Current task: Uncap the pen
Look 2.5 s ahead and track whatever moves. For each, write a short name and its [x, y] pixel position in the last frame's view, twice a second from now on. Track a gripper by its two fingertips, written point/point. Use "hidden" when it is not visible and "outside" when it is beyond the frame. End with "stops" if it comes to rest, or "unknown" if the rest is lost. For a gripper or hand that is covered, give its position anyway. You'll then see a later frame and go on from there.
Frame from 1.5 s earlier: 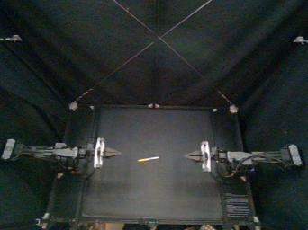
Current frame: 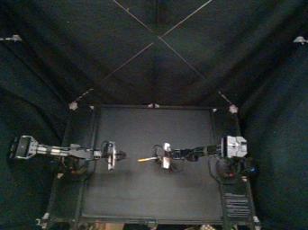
left gripper: [126, 157]/[126, 154] [128, 158]/[129, 153] [134, 160]/[135, 153] [138, 162]/[139, 156] [140, 161]/[140, 157] [141, 160]/[141, 158]

